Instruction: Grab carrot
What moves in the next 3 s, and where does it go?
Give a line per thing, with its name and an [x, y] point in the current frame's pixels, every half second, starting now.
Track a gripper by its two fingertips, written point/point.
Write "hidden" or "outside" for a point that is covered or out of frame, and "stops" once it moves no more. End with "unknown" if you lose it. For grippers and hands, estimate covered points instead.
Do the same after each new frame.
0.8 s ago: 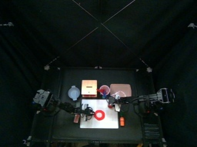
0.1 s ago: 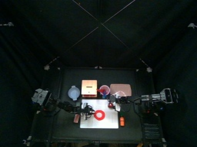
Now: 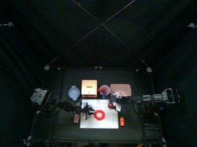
left gripper: [95, 113]/[95, 111] [95, 110]/[95, 108] [93, 107]/[93, 105] [92, 103]/[92, 101] [92, 103]/[92, 101] [93, 103]/[93, 101] [94, 104]/[94, 102]
right gripper: [109, 102]/[108, 108] [107, 105]/[108, 111] [108, 106]/[109, 112] [109, 104]/[109, 110] [113, 106]/[113, 112] [119, 108]/[120, 113] [122, 109]/[125, 115]

